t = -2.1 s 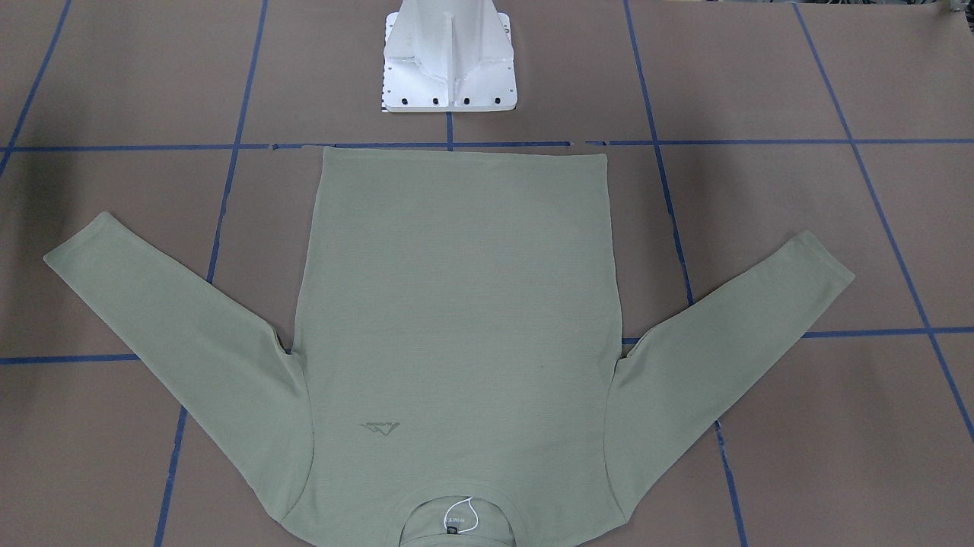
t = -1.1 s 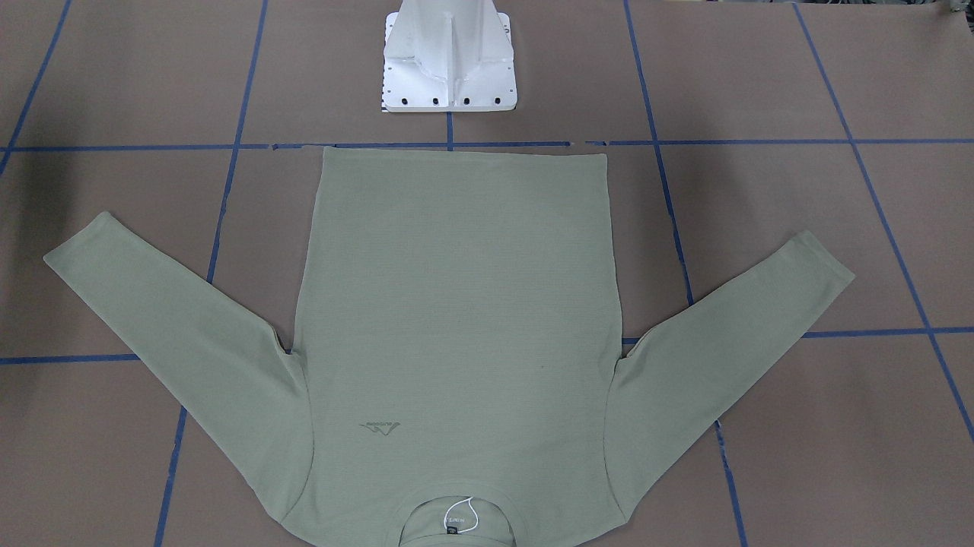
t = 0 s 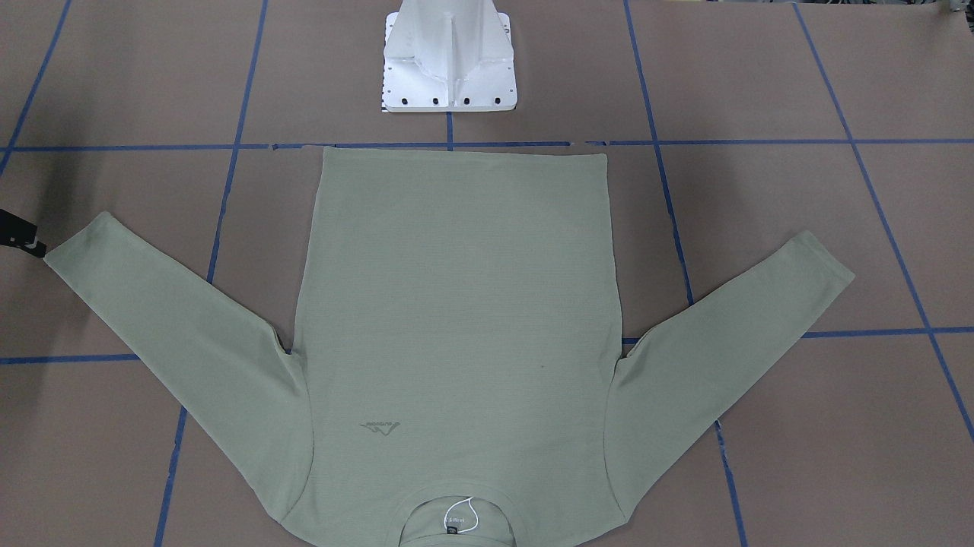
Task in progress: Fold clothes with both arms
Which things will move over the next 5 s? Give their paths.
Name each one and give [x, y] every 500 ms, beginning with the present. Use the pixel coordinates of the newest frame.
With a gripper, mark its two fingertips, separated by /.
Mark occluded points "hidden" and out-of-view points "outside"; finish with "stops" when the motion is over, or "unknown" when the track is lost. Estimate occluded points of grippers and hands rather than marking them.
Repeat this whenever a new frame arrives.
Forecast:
olive green long-sleeved shirt: [455, 356] [455, 356] [455, 356] [455, 356] [455, 356] [461, 356] [470, 358] [479, 359] [484, 360] stops
robot's right gripper: [42, 253]/outside [70, 259]/[29, 260] [65, 261]/[35, 259] [64, 261]/[38, 259] [63, 261]/[50, 260] [61, 259]/[60, 259] [132, 261]/[130, 261] [322, 292]/[321, 292] [547, 299]/[545, 298] [605, 300]/[603, 300] [604, 328]/[602, 327]

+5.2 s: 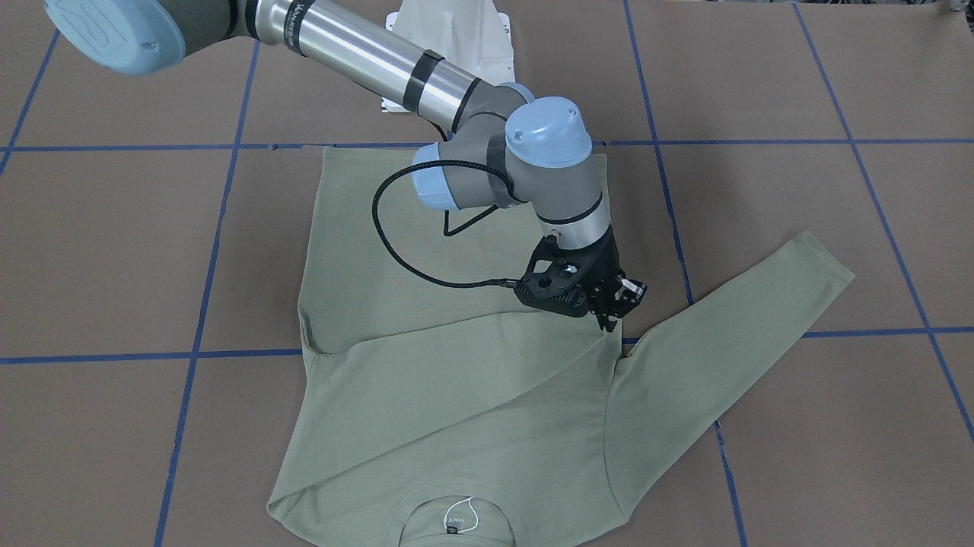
robot's left gripper: outside outside outside/[968, 217] [956, 272]/[905, 261] [911, 281]/[868, 273] [886, 282]/[854, 276] [868, 283]/[837, 276] [860, 281]/[830, 274] [853, 280]/[830, 275] [835, 276]/[833, 275] [809, 259]/[808, 259]
robot's right gripper: [610, 328]/[608, 328] [639, 328]/[604, 320] [635, 351]/[578, 335] [533, 345]/[481, 328] [453, 317]/[407, 302] [446, 312]/[401, 299] [449, 310]/[404, 296] [416, 315]/[373, 300] [365, 321]/[323, 307] [362, 322]/[320, 308] [349, 324]/[308, 310]

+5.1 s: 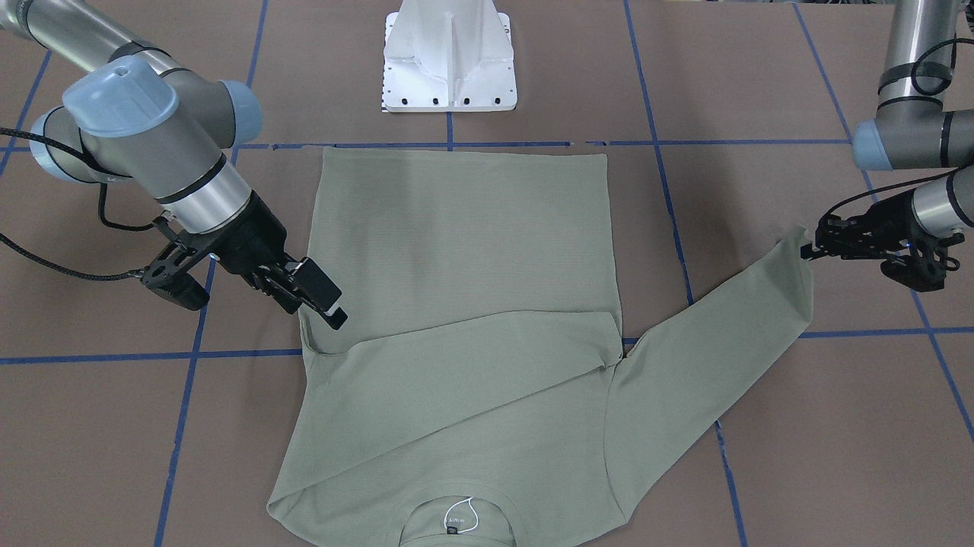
olive green long-sleeved shirt: [487, 357] [477, 359] [469, 360] [464, 358] stops
robot's left gripper: [803, 257]/[802, 256] [720, 260]/[718, 260] [525, 298]/[524, 298] [369, 345]/[367, 345] [338, 356]/[336, 356] [332, 343]/[293, 339] [346, 318]/[298, 313] [454, 255]/[418, 247] [529, 221]/[498, 213] [554, 210]/[522, 202] [555, 209]/[523, 201]
robot's right gripper: [342, 325]/[300, 311] [244, 326]/[201, 315] [147, 327]/[103, 318] [70, 315]/[24, 310] [59, 308]/[13, 302] [61, 308]/[15, 302] [132, 300]/[86, 294] [264, 248]/[225, 240] [337, 179]/[301, 170] [341, 154]/[312, 141] [342, 152]/[315, 139]

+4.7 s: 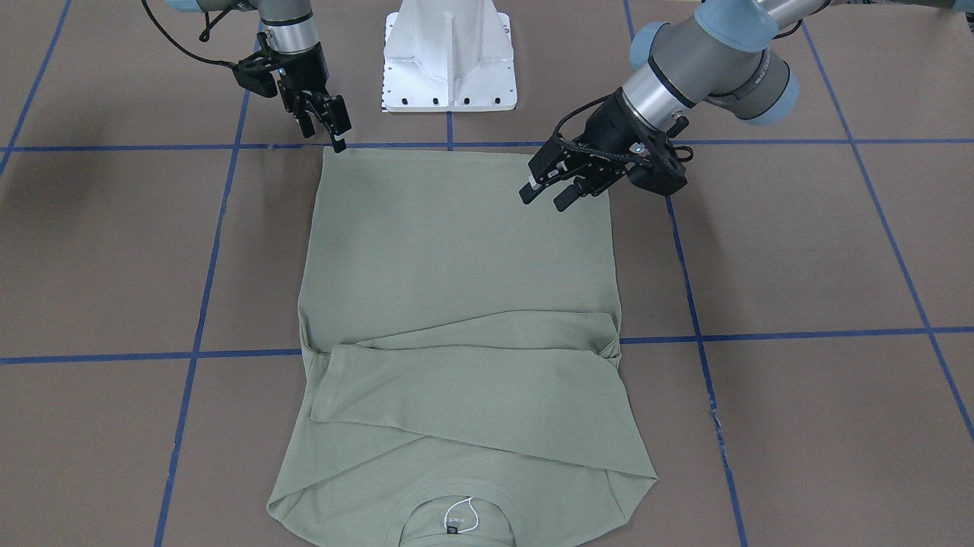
robot's left gripper: [554, 209]/[523, 201] [555, 209]/[524, 201] [557, 210]/[525, 203] [557, 210]/[526, 202] [558, 209]/[527, 201] [569, 208]/[538, 202] [591, 187]/[562, 187] [595, 161]/[563, 164] [593, 155]/[564, 160] [597, 158]/[572, 163] [583, 159]/[581, 160]
robot's right gripper: [340, 153]/[312, 139] [342, 152]/[315, 139] [340, 155]/[314, 142] [339, 157]/[315, 145] [330, 155]/[325, 153] [331, 149]/[330, 149] [319, 145]/[318, 145] [305, 144]/[304, 144] stops

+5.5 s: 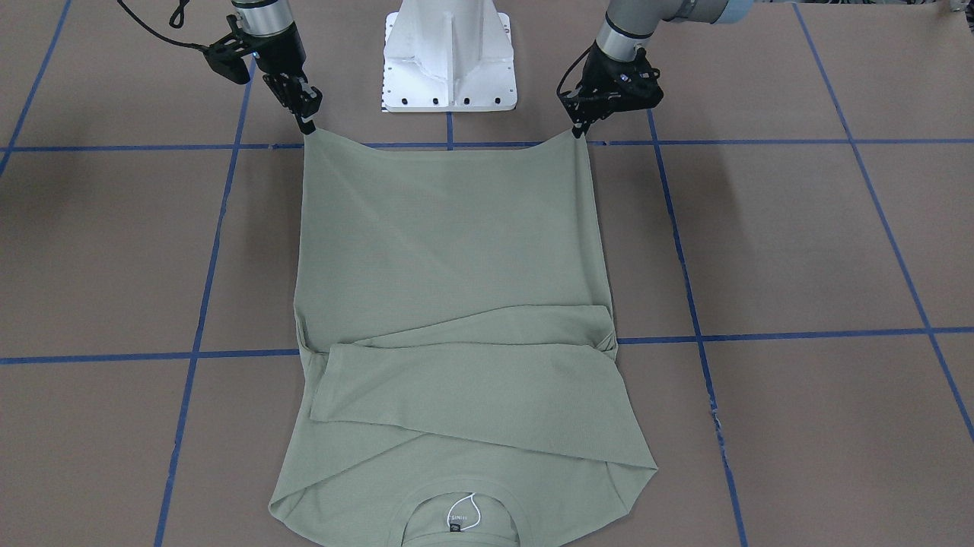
olive green long-sleeved shirt: [457, 351] [457, 353] [457, 355] [459, 360] [466, 370] [465, 374] stops
robot's left gripper: [576, 138]/[575, 138] [568, 83]/[567, 83] [562, 103]/[560, 103] [606, 224]/[604, 224] [653, 312]/[652, 312] [651, 374]/[649, 374] [647, 394]/[645, 395] stops
robot's right gripper: [310, 134]/[309, 134] [300, 100]/[299, 99] [289, 137]/[288, 136] [292, 231]/[291, 231] [285, 333]/[284, 332] [290, 407]/[289, 406] [293, 428]/[292, 427] [293, 434]/[291, 433] [293, 438]/[291, 437] [288, 447]/[287, 446] [283, 452]/[282, 451]

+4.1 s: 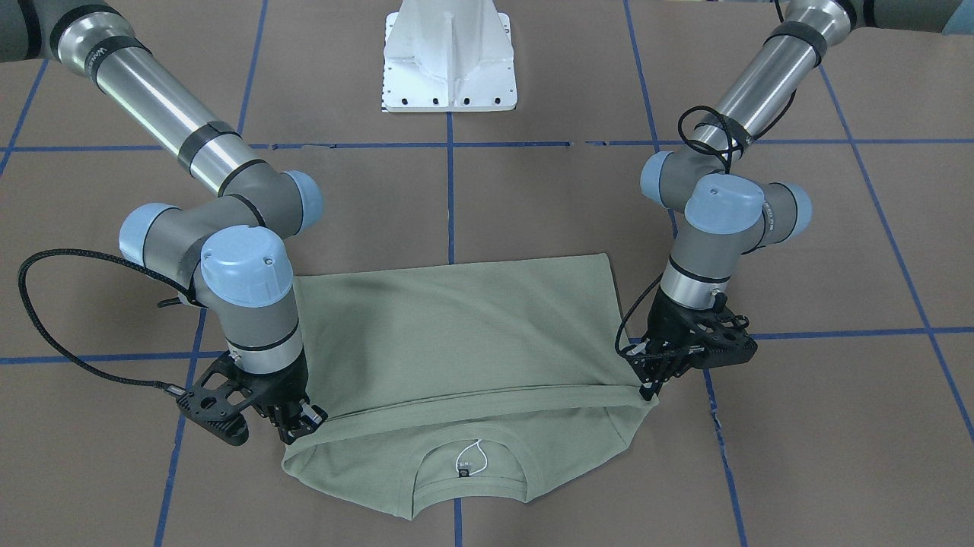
robot's right gripper: [291, 439]/[290, 438] [288, 449]/[286, 448] [282, 453]/[281, 452] [294, 460]/[279, 451] [311, 436]/[281, 417] [303, 331]/[276, 314] [310, 301]/[284, 285] [306, 301]/[284, 286] [302, 299]/[284, 286] [300, 294]/[290, 288] [300, 287]/[299, 286]

